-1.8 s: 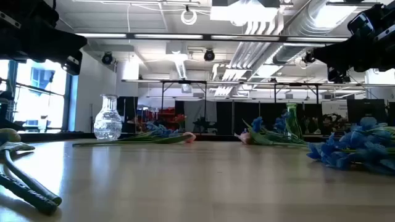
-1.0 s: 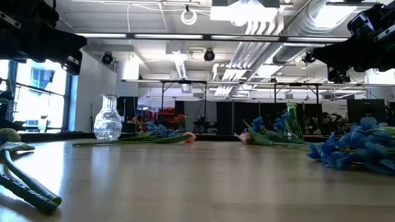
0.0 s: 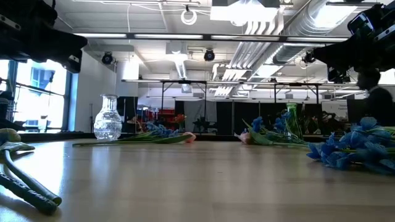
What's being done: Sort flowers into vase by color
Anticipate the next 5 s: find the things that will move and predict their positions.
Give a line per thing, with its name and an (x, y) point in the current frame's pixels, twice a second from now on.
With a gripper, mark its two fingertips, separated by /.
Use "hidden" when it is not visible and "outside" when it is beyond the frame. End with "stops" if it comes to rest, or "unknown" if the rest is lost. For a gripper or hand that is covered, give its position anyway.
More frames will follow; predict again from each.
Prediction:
green glass vase: (292, 123) (292, 123) (292, 123) (292, 123) (292, 123) (292, 123) (292, 123) (288, 119) (270, 113) (239, 112) (207, 112)
robot's left gripper: (86, 42)/(86, 42) (87, 43)/(87, 43) (87, 43)/(87, 43) (87, 41)/(87, 41) (95, 46)/(95, 46) stops
robot's right gripper: (312, 56)/(312, 56) (312, 56)/(312, 56) (311, 46)/(311, 47) (311, 41)/(310, 42) (294, 85)/(302, 89) (285, 106)/(301, 106) (280, 115)/(294, 115) (282, 110)/(287, 110) (277, 74)/(282, 75) (230, 52)/(234, 55) (185, 81)/(190, 83)

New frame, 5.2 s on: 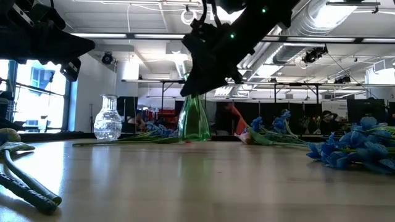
green glass vase: (194, 112) (198, 115) (200, 119) (194, 120) stops
pink tulip: hidden hidden hidden hidden hidden hidden hidden (380, 139) (366, 111) (352, 83) (322, 59)
robot's right gripper: (185, 94)/(190, 95) (188, 97)/(195, 98) (189, 99)/(197, 100) (187, 96)/(201, 98) (228, 88)/(238, 92) (362, 93)/(364, 100) outside outside outside outside (300, 33)/(300, 33)

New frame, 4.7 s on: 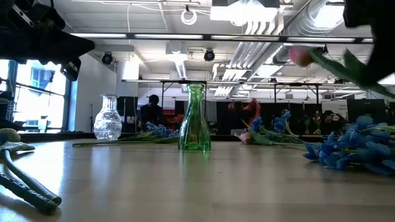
pink tulip: (347, 72) (305, 50) (264, 29) (222, 7) (211, 18) (210, 29) (215, 41) (219, 53) stops
robot's left gripper: (95, 46)/(95, 46) (95, 47)/(95, 47) (95, 47)/(95, 47) (96, 47)/(96, 47) (97, 48)/(97, 48) (97, 48)/(97, 48) (97, 48)/(97, 48) (97, 48)/(97, 48) (97, 47)/(97, 47) (103, 48)/(103, 48) (121, 61)/(121, 61)
robot's right gripper: (357, 85)/(357, 85) outside outside outside (211, 1)/(211, 1) (209, 15)/(209, 18) (209, 35)/(213, 45) (225, 24)/(228, 38) (254, 10)/(253, 26) (288, 34)/(288, 52) (273, 79)/(278, 93)

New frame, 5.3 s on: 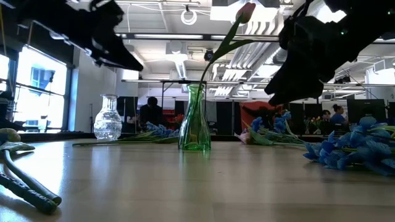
blue flower bunch: (147, 135) (147, 135) (147, 135) (150, 135) (153, 134) (165, 89) (154, 26) (109, 18) (109, 28) (115, 35) (122, 42)
robot's left gripper: (143, 70)/(143, 70) (154, 98)/(154, 98) (133, 131)/(140, 134) (128, 140)/(137, 144) (135, 144)/(137, 145) (160, 104)/(160, 104) (151, 22)/(151, 22) (111, 28)/(111, 28) (111, 39)/(111, 39) (116, 44)/(116, 44) (121, 55)/(121, 55)
robot's right gripper: (264, 94)/(269, 105) (260, 93)/(266, 103) (258, 91)/(264, 101) (256, 88)/(263, 99) (256, 88)/(262, 99) (255, 87)/(262, 97) (255, 85)/(263, 95) stops

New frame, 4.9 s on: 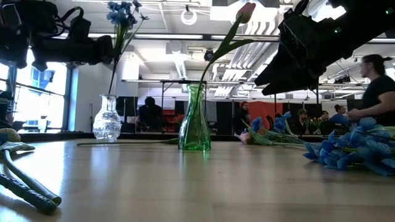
blue flower bunch: (122, 39) (123, 51) (125, 64) (125, 72) stops
robot's left gripper: (120, 53)/(121, 53) (120, 64)/(121, 64) (119, 75)/(123, 75) (118, 85)/(124, 85) (106, 80)/(113, 80) (100, 49)/(106, 45) outside outside outside (139, 54)/(139, 52) (145, 71)/(147, 73)
robot's right gripper: (255, 84)/(262, 93) (254, 84)/(262, 93) (254, 84)/(262, 93) (253, 81)/(260, 91) (253, 81)/(260, 91) (253, 81)/(260, 91) (253, 81)/(261, 91) (253, 81)/(261, 91) (293, 121)/(298, 128) (275, 131)/(286, 131) (274, 148)/(284, 147)

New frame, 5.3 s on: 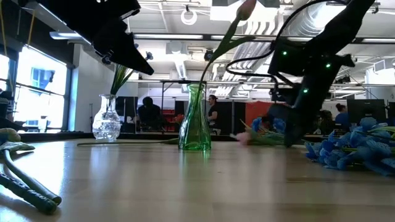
pink tulip: (269, 140) (281, 86) (292, 16) (278, 4) (260, 2) (247, 2) (239, 2) (211, 2) (178, 2) (173, 3) (174, 4)
robot's left gripper: (150, 71)/(153, 73) (151, 66)/(152, 68) (169, 42)/(169, 39) outside outside outside outside outside outside outside (189, 22)/(189, 21)
robot's right gripper: (287, 146)/(287, 146) (292, 85)/(292, 85) (297, 22)/(297, 22) outside outside outside outside (221, 6)/(224, 10) outside outside outside

